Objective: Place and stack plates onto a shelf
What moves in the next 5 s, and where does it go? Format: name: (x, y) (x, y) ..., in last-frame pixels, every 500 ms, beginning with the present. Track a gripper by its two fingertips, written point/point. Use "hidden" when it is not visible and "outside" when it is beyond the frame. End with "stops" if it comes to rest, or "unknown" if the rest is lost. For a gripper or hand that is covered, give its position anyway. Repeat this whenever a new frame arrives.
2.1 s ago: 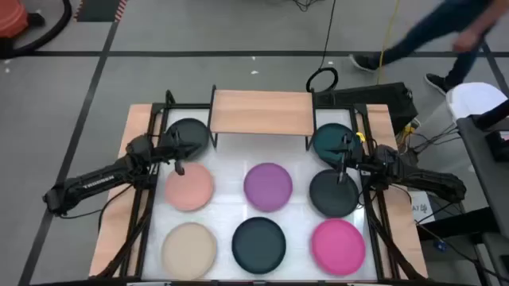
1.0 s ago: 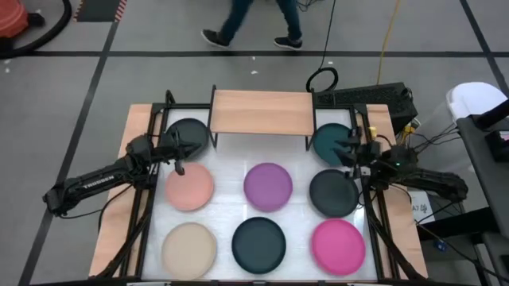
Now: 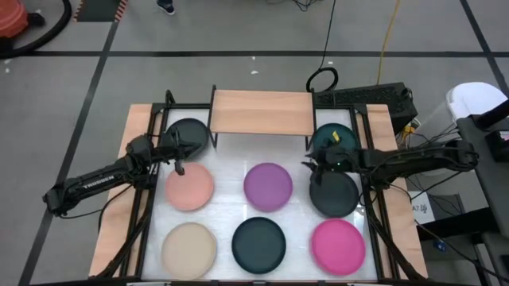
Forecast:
teal plate: (334, 144) (334, 142) (335, 140) (333, 126) (327, 94) (292, 105) (286, 111) (287, 112) stops
robot's right gripper: (302, 162)/(304, 156) (319, 156)/(323, 151) (319, 157)/(323, 152) (322, 150)/(322, 150) (318, 109)/(318, 109) (279, 129)/(279, 129) (278, 133)/(278, 133) (278, 133)/(279, 132) (280, 130)/(281, 128) (279, 134)/(279, 133) (290, 139)/(290, 138)

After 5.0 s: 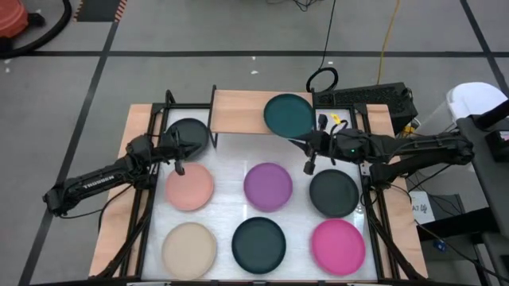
robot's left gripper: (202, 146)/(202, 146) (202, 146)/(202, 146) (202, 146)/(202, 146) (202, 145)/(202, 145) (194, 133)/(194, 133) (201, 138)/(201, 138) (227, 175)/(227, 175) (257, 190)/(257, 191) (236, 168)/(237, 174) (204, 175)/(207, 180) (204, 191)/(208, 196)
robot's right gripper: (290, 139)/(290, 138) (289, 149)/(289, 147) (290, 153)/(290, 152) (306, 162)/(306, 160) (320, 159)/(320, 158) (320, 159)/(320, 158) (319, 159)/(319, 158) (317, 160)/(317, 159) (315, 161)/(315, 160) stops

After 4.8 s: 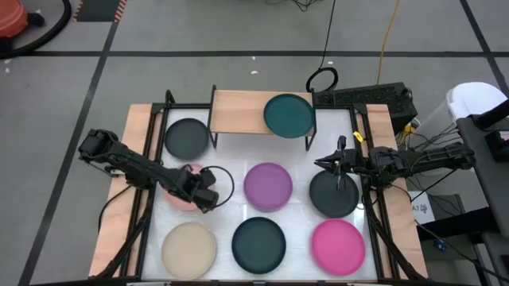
peach plate: (188, 186) (188, 186) (189, 186) (196, 183) (228, 169) (266, 115) (286, 99) (288, 103) (290, 107) (290, 113) (289, 113)
robot's left gripper: (202, 184)/(205, 189) (210, 196)/(214, 201) (205, 196)/(209, 202) (206, 198)/(207, 199) (232, 191)/(232, 191) (264, 140)/(264, 140) (279, 123)/(279, 124) (285, 123)/(284, 125) (282, 119)/(281, 125) (276, 119)/(276, 130) (261, 128)/(263, 136)

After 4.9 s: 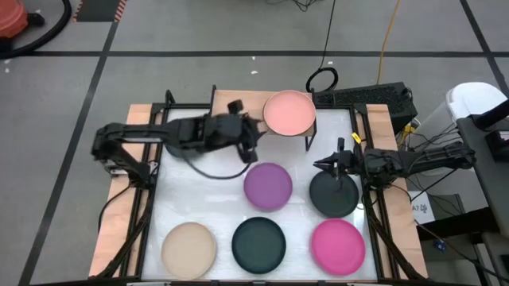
dark gray plate: (334, 193) (334, 193) (334, 193) (334, 193) (332, 192) (328, 189) (326, 187) (320, 187) (307, 169) (291, 128) (289, 104)
robot's left gripper: (263, 121)/(265, 130) (253, 154)/(255, 161) stops
robot's right gripper: (313, 164)/(313, 163) (309, 163)/(309, 162) (304, 171)/(304, 169) (319, 185)/(319, 184) (314, 184)/(314, 177) (314, 176)/(315, 168) (316, 168)/(317, 161) (321, 167)/(321, 166) (320, 155)/(320, 155) (311, 95)/(311, 95) (306, 82)/(306, 82)

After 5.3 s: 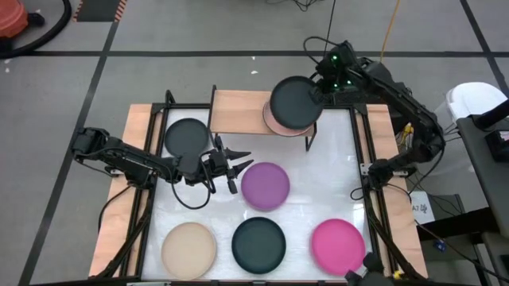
dark gray plate: (297, 102) (290, 110) (288, 115) stops
beige plate: (188, 250) (188, 250) (188, 250) (188, 250) (188, 250) (188, 250) (188, 250) (203, 235) (227, 211) (261, 141) (279, 115)
robot's left gripper: (251, 153)/(253, 160) (251, 153)/(253, 160) (251, 153)/(253, 160) (252, 158)/(254, 165) (224, 180)/(226, 186) (203, 220)/(202, 226) (201, 219)/(200, 225) (201, 222)/(201, 223) (224, 182)/(224, 182) (243, 112)/(243, 112) (270, 89)/(270, 90)
robot's right gripper: (314, 87)/(314, 87) (304, 95)/(304, 95) (310, 94)/(313, 89) (319, 137)/(318, 130) (309, 167)/(307, 160) (307, 170)/(304, 163) (307, 169)/(304, 162) (307, 169)/(304, 162) (308, 173)/(306, 166) (311, 181)/(308, 174) (315, 179)/(312, 172)

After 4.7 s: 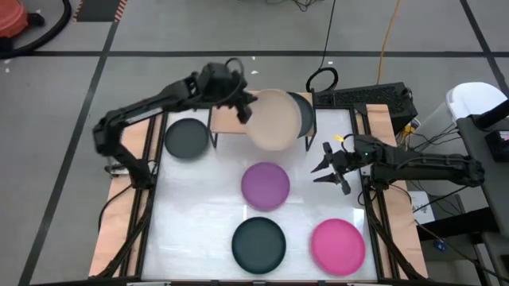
beige plate: (273, 119) (283, 112) (289, 110) stops
hot pink plate: (338, 247) (338, 247) (338, 247) (338, 247) (338, 247) (338, 247) (338, 247) (338, 247) (338, 247) (337, 246) (328, 240)
robot's left gripper: (255, 98)/(255, 98) (272, 89)/(272, 89) (272, 89)/(273, 90) (269, 83)/(272, 87) (258, 116)/(258, 123) (244, 144)/(244, 150) (241, 152)/(241, 158) (242, 154)/(242, 161) stops
robot's right gripper: (313, 180)/(310, 173) (315, 179)/(312, 173) (315, 180)/(312, 173) (315, 180)/(312, 173) (315, 179)/(312, 172) (316, 184)/(314, 177) (328, 214)/(326, 208) (327, 219)/(325, 212) (327, 220)/(324, 213) (327, 225)/(325, 219) (326, 220)/(326, 220)

